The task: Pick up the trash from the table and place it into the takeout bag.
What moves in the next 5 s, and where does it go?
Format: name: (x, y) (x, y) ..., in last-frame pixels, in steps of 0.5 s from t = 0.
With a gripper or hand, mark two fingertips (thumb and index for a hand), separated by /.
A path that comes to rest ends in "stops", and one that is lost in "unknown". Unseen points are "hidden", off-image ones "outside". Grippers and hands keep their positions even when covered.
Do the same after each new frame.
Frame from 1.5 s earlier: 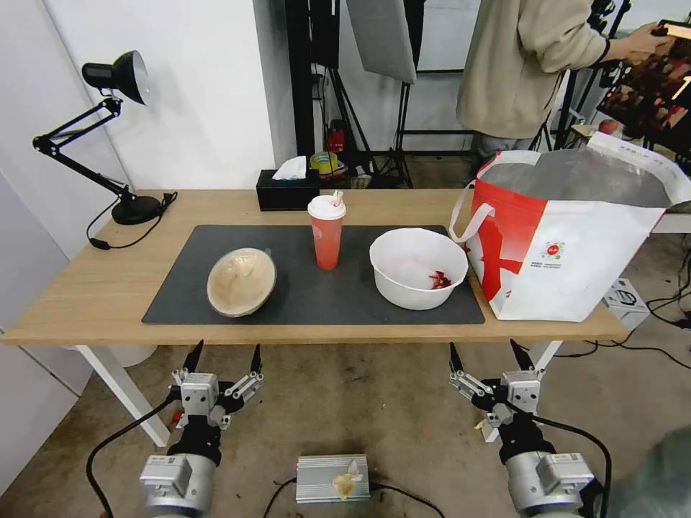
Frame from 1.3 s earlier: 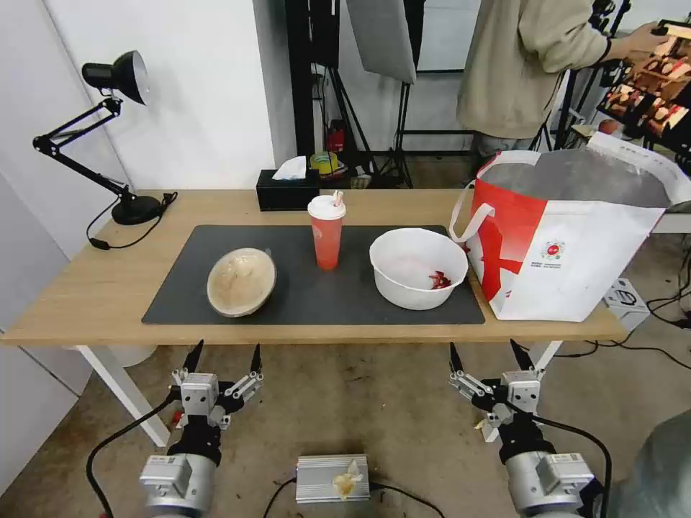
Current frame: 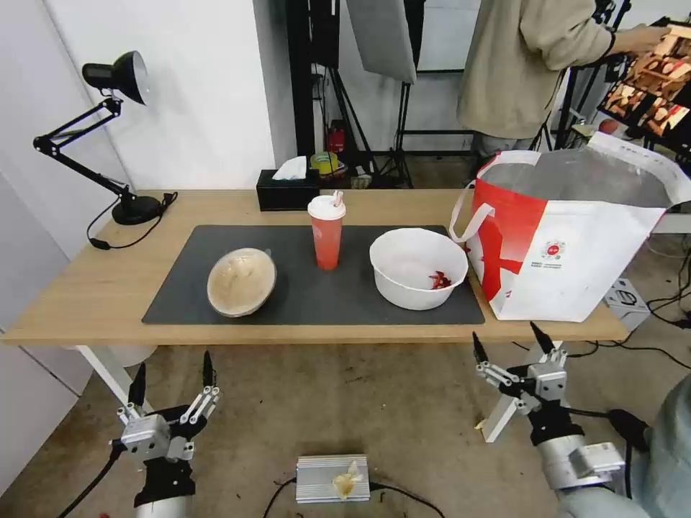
person's hand: (654, 26)/(670, 31) (660, 18)/(674, 20) (666, 10)/(678, 10) (676, 2)/(687, 3) outside outside outside outside outside outside outside
robot's left gripper: (143, 368)/(209, 355) (160, 359)/(228, 352) (171, 351)/(239, 348) (173, 350)/(242, 349) (176, 352)/(245, 351) (178, 358)/(245, 356) (176, 360)/(243, 359) stops
robot's right gripper: (532, 324)/(474, 334) (524, 286)/(466, 303) (488, 254)/(439, 281) (456, 232)/(412, 268) (411, 209)/(374, 239) (394, 232)/(361, 258) (396, 252)/(367, 278) (399, 253)/(371, 279) (400, 254)/(371, 280) (398, 263)/(369, 288) (402, 267)/(373, 293)

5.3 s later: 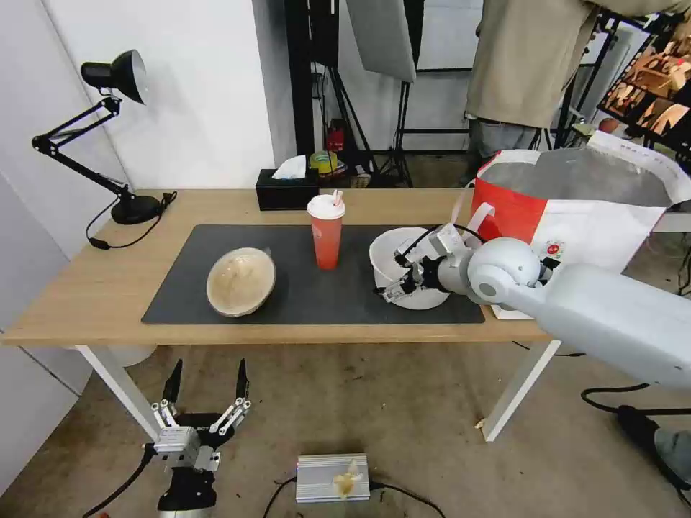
white plastic bowl with food scraps: (418, 269) (418, 269) (418, 268) (418, 267) (412, 253) (401, 230) (391, 209) (383, 188) (376, 139) (447, 98) (515, 93)
robot's left gripper: (180, 365)/(244, 363) (179, 366)/(243, 364) (178, 367)/(242, 364) (178, 370)/(241, 367) (178, 377)/(239, 373) (178, 371)/(239, 368) (184, 362)/(243, 360) (182, 358)/(242, 357) (179, 352)/(240, 352) (179, 322)/(242, 326) (182, 299)/(247, 309)
robot's right gripper: (403, 265)/(375, 291) (398, 270)/(377, 289) (387, 279)/(381, 284) (385, 280)/(385, 280) (376, 272)/(376, 272) (362, 251)/(362, 252) (358, 243)/(358, 244) (347, 223)/(346, 223) (332, 173)/(332, 174) (398, 128)/(397, 128) (464, 116)/(464, 116)

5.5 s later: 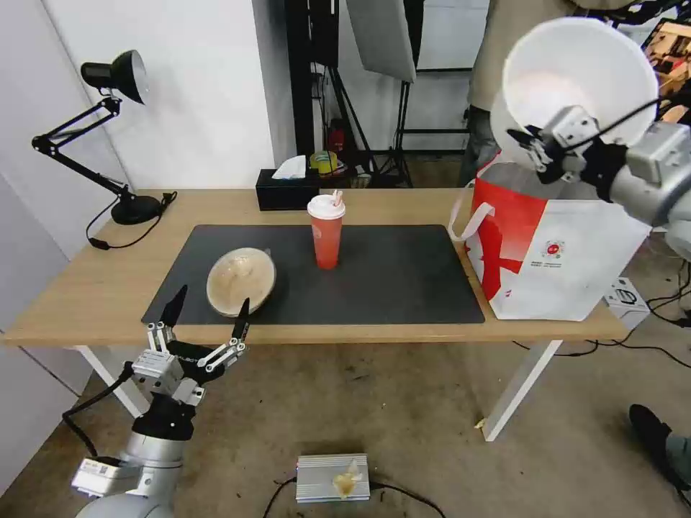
white plastic bowl with food scraps: (577, 96) (611, 122) (613, 138) (605, 140) (601, 139) (597, 138) (593, 136) hidden hidden hidden hidden
robot's left gripper: (184, 290)/(248, 303) (194, 298)/(257, 311) (195, 302)/(259, 315) (202, 310)/(265, 324) (205, 313)/(266, 326) (205, 314)/(266, 326) (206, 316)/(267, 328) (207, 317)/(268, 328) (206, 316)/(267, 327) (205, 315)/(267, 326) (191, 307)/(254, 317)
robot's right gripper: (514, 133)/(513, 134) (549, 150)/(549, 150) (550, 163)/(549, 163) (542, 163)/(542, 163) (541, 141)/(541, 142) (533, 143)/(533, 143) (531, 156)/(531, 157) (541, 151)/(524, 164) (556, 140)/(516, 172) (563, 129)/(521, 162) (568, 106)/(512, 141)

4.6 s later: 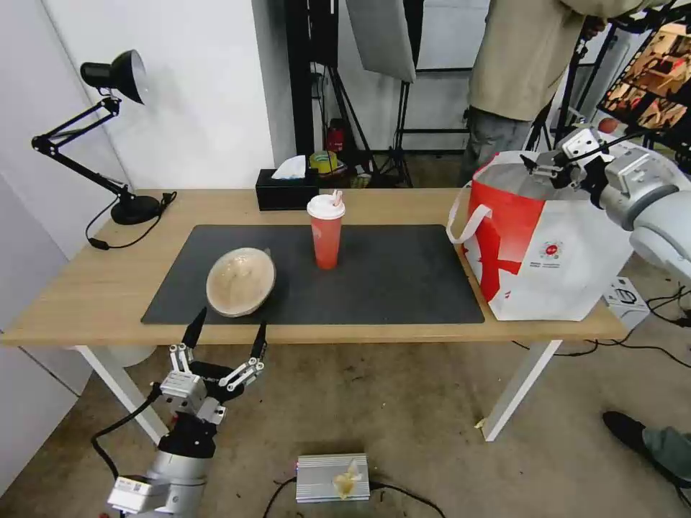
person's hand: outside outside outside outside (667, 8)/(682, 6) (661, 13)/(677, 14) (654, 19)/(669, 25) (648, 22)/(663, 28) (647, 22)/(662, 27) (647, 21)/(663, 25) (651, 18)/(666, 22)
robot's left gripper: (204, 313)/(266, 325) (191, 306)/(254, 316) (190, 300)/(253, 310) (178, 303)/(243, 308) (169, 308)/(236, 311) (163, 305)/(229, 305) (162, 305)/(228, 306) (161, 305)/(228, 306) (167, 308)/(234, 311) (165, 307)/(233, 310) (173, 310)/(240, 314)
robot's right gripper: (562, 127)/(522, 158) (569, 102)/(508, 138) (568, 88)/(498, 118) (532, 132)/(466, 156) (481, 184)/(423, 207) (471, 244)/(417, 266) (487, 286)/(432, 306) (519, 311)/(458, 321) (532, 313)/(467, 322) (536, 310)/(471, 318) (525, 301)/(461, 314)

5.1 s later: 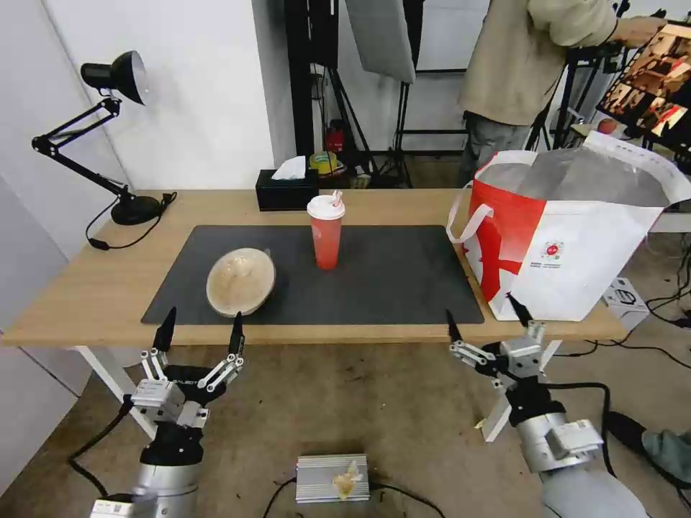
person's hand: (652, 17)/(667, 22) (660, 13)/(674, 17) (666, 11)/(679, 16) (672, 10)/(683, 15) (675, 12)/(685, 17) (674, 16)/(683, 22) (674, 19)/(684, 24) stops
robot's left gripper: (173, 312)/(240, 316) (170, 319)/(239, 322) (172, 320)/(241, 324) (169, 321)/(238, 325) (171, 323)/(239, 326) (169, 326)/(235, 328) (169, 328)/(234, 329) (166, 329)/(231, 329) (169, 331)/(233, 332) stops
robot's right gripper: (515, 297)/(453, 312) (466, 265)/(413, 287) (443, 259)/(396, 282) (417, 248)/(374, 266) (385, 237)/(345, 254) (364, 244)/(326, 259) (357, 244)/(319, 259) (356, 243)/(319, 257) (359, 238)/(322, 252) stops

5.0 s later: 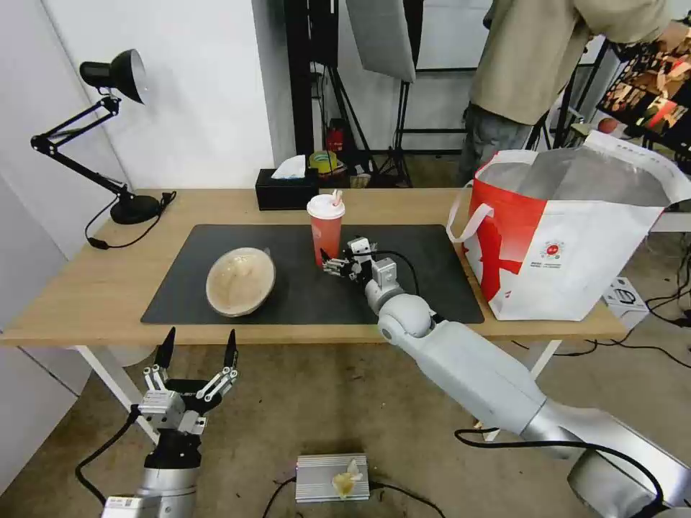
red cup with white lid: (326, 230) (326, 230) (327, 229) (326, 229) (326, 228) (331, 225) (333, 223) (331, 209) (333, 173) (347, 115) (397, 71)
person's hand: (675, 22)/(686, 28) (676, 23)/(686, 29) (676, 24)/(687, 30) (676, 25)/(687, 31) (676, 25)/(687, 31) (676, 25)/(687, 32) (677, 24)/(687, 31) (681, 16)/(689, 22) (683, 6)/(690, 12) outside outside
robot's left gripper: (173, 333)/(234, 334) (175, 334)/(235, 335) (174, 335)/(235, 335) (175, 335)/(235, 336) (175, 336)/(234, 336) (175, 338)/(234, 338) (177, 337)/(235, 337) (177, 334)/(235, 335) (176, 333)/(235, 333) (180, 326)/(239, 329) (187, 322)/(247, 330)
robot's right gripper: (358, 236)/(322, 249) (357, 236)/(322, 249) (355, 235)/(320, 249) (351, 236)/(317, 249) (348, 235)/(314, 248) (342, 235)/(316, 245) (335, 238)/(326, 241) (332, 224)/(331, 225) (333, 192)/(332, 192) (347, 135)/(346, 136) (387, 92)/(386, 93)

